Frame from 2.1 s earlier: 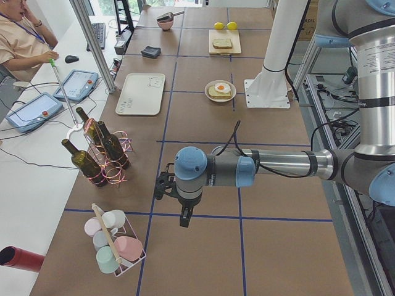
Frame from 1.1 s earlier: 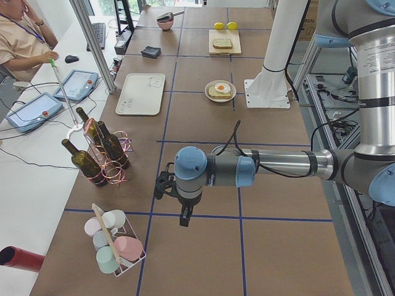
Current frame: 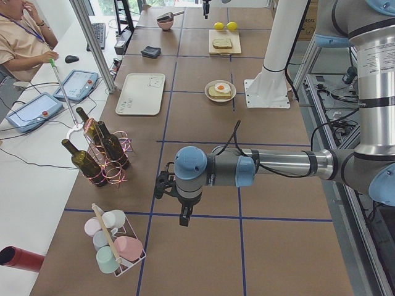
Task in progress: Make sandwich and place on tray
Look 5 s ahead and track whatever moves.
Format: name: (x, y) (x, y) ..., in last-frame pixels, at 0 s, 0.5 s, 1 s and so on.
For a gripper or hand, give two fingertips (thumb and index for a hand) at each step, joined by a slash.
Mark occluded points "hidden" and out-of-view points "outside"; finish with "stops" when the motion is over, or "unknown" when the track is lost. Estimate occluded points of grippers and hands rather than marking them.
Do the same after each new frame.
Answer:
hand on the left: (56, 53)/(59, 57) (56, 53)/(59, 57) (46, 44)/(49, 46) (16, 17)/(21, 16) (11, 8)/(16, 6) (17, 9)/(22, 6) (23, 9)/(28, 7) (28, 10)/(34, 8) (33, 11)/(39, 9) (34, 12)/(39, 11) (34, 13)/(40, 13)
hand on the right: (24, 7)/(23, 2) (29, 8)/(29, 3) (32, 10)/(31, 6) (28, 16)/(28, 14) (26, 16)/(25, 14) (23, 13)/(22, 10) (23, 11)/(21, 7) (28, 11)/(25, 7) (31, 11)/(29, 8) stops
robot's right gripper: (208, 22)/(207, 19) (214, 30)/(214, 27) (218, 36)/(217, 33) (221, 40)/(219, 37) (222, 42)/(221, 40) stops

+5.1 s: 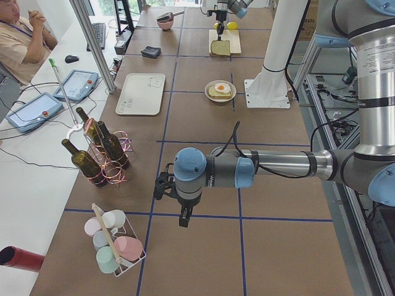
plain bread slice: (220, 47) (214, 57) (215, 71) (221, 85) stops
hand on the left: (35, 14)/(41, 14) (35, 15)/(41, 15) (34, 16)/(41, 15) (34, 16)/(41, 15) (33, 16)/(40, 15) (34, 16)/(40, 15) (34, 16)/(41, 15) (32, 16)/(39, 15) (28, 16)/(33, 14) (25, 16)/(31, 14) (23, 16)/(30, 13)
hand on the right: (31, 14)/(28, 11) (31, 16)/(28, 13) (31, 17)/(28, 14) (30, 17)/(27, 14) (30, 17)/(27, 14) (30, 17)/(27, 14) (30, 17)/(27, 14) (29, 16)/(26, 14) (27, 16)/(24, 14) stops
robot's left gripper: (186, 222)/(192, 199) (186, 222)/(192, 199) (186, 222)/(192, 199) (186, 222)/(192, 199) (186, 221)/(192, 198) (186, 221)/(192, 198) (186, 221)/(192, 198) (185, 220)/(192, 198) (172, 210)/(181, 189) (166, 202)/(178, 182) (168, 177)/(181, 160)
robot's right gripper: (219, 44)/(219, 44) (211, 55)/(211, 55) (218, 73)/(218, 73) (221, 79)/(221, 79) (221, 80)/(221, 80) (222, 80)/(222, 80) (222, 80)/(221, 80) (214, 75)/(213, 72) (202, 59)/(199, 54) (198, 33)/(194, 28) (204, 16)/(202, 10)

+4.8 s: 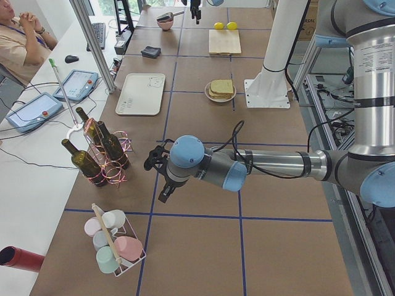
hand on the left: (23, 16)/(29, 14) (24, 15)/(31, 13) (26, 14)/(33, 13) (27, 14)/(35, 13) (33, 15)/(41, 15) (38, 16)/(47, 16) (44, 17)/(53, 18) (44, 17)/(53, 18) (43, 17)/(51, 19) stops
hand on the right: (23, 17)/(20, 14) (25, 16)/(21, 13) (26, 15)/(22, 12) (28, 15)/(25, 11) (33, 15)/(32, 11) (37, 16)/(40, 12) (42, 16)/(47, 12) (42, 16)/(48, 13) (42, 16)/(48, 13) stops
robot's left gripper: (166, 187)/(180, 169) (178, 155)/(188, 139) (194, 128)/(198, 112) (210, 114)/(212, 100) (214, 110)/(214, 99) (217, 106)/(217, 96) (220, 105)/(220, 98) (221, 105)/(221, 99) (221, 103)/(221, 100) (221, 101)/(221, 100) (218, 99)/(218, 98)
robot's right gripper: (202, 20)/(198, 15) (208, 11)/(207, 5) stops

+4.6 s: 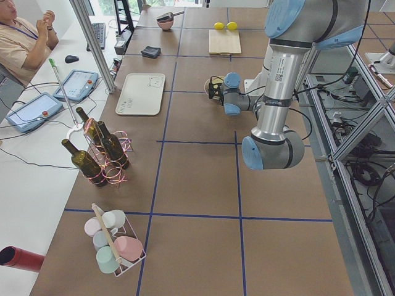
plain bread slice: (221, 84) (216, 83) (204, 81) (178, 80) (151, 79) (142, 82) (139, 85) stops
round white plate: (220, 88) (215, 86) (203, 84) (177, 83) (152, 82) (143, 85) (140, 88) stops
bread slice with fried egg: (219, 88) (215, 86) (203, 84) (177, 83) (152, 82) (143, 85) (140, 89) stops
hand on the left: (42, 20)/(47, 22) (43, 19)/(50, 20) (47, 21)/(53, 21) (53, 29)/(60, 28) (60, 37)/(66, 35) (61, 39)/(67, 37) (47, 31)/(52, 29) (17, 15)/(19, 9) (11, 12)/(12, 7) (16, 16)/(18, 11) (55, 36)/(61, 35)
hand on the right: (45, 15)/(48, 11) (45, 17)/(47, 14) (46, 21)/(48, 18) (50, 27)/(53, 24) (54, 34)/(57, 30) (54, 35)/(57, 32) (54, 36)/(58, 35) (54, 38)/(59, 42) (53, 38)/(58, 42) (52, 37)/(57, 40) (52, 38)/(58, 36)
robot's left gripper: (221, 100)/(221, 100) (216, 99)/(216, 98) (199, 97)/(199, 96) (174, 91)/(174, 91) (153, 91)/(153, 91) (143, 96)/(143, 96) (141, 97)/(141, 95) (140, 97)/(142, 87) (154, 93)/(157, 80) (174, 99)/(178, 85) (168, 141)/(177, 127)

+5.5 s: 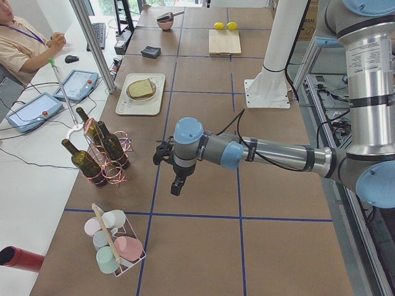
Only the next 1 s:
hand on the left: (57, 36)/(63, 35) (54, 34)/(59, 32) (51, 32)/(54, 29)
hand on the right: (52, 37)/(58, 34) (55, 38)/(62, 35) (58, 38)/(66, 36)
robot's left gripper: (178, 194)/(187, 176) (191, 210)/(197, 189) (193, 212)/(198, 191)

